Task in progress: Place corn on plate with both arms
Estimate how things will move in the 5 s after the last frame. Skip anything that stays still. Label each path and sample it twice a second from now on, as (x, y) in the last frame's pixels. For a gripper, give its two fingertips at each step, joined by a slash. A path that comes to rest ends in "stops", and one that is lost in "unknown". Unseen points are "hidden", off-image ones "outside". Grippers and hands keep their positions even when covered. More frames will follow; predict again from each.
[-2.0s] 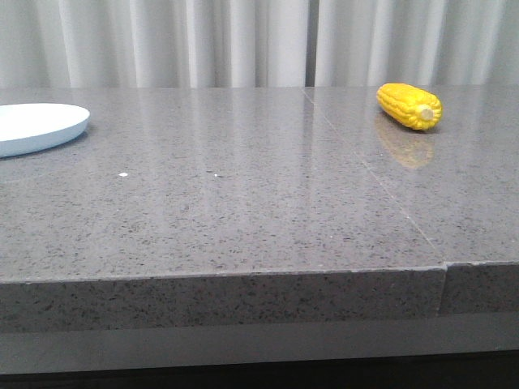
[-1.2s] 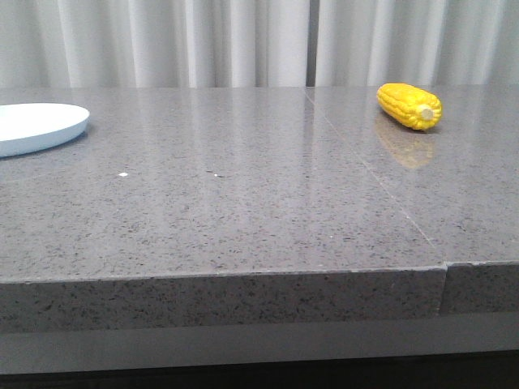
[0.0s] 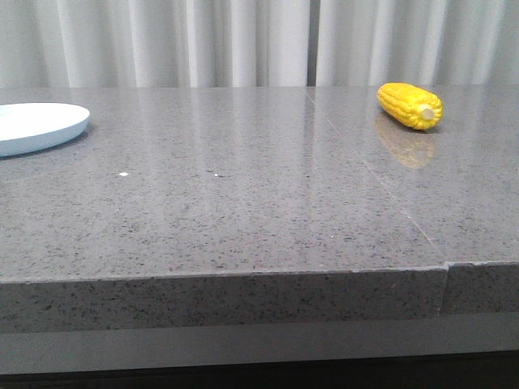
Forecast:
pale blue plate: (10, 130) (10, 130) (10, 130) (10, 130) (10, 129) (16, 123) (21, 116) (137, 90) (239, 144) (243, 155) (243, 155)
robot's left gripper: outside outside outside outside outside outside outside (66, 53)/(67, 53) (169, 107)/(170, 107) (145, 90)/(179, 85) outside

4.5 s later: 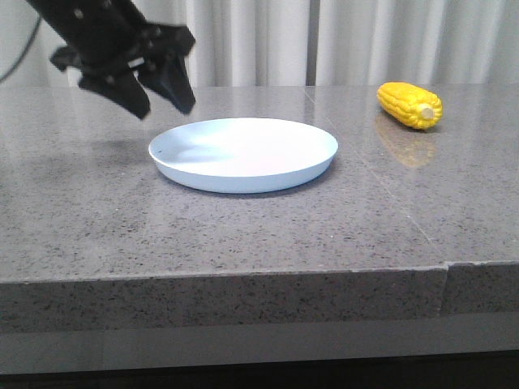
yellow corn cob: (410, 105) (410, 105) (410, 105) (410, 105) (410, 105) (412, 104) (415, 58) (359, 20) (252, 87) (241, 135) (241, 135)
robot's left gripper: (147, 97)/(181, 91) outside outside outside stops
robot's right gripper: outside outside outside outside (434, 47)/(487, 51) (390, 98)/(433, 101) (402, 89)/(433, 91) (332, 7)/(368, 12) (224, 78)/(264, 89) (216, 130)/(264, 140) outside/(310, 16)

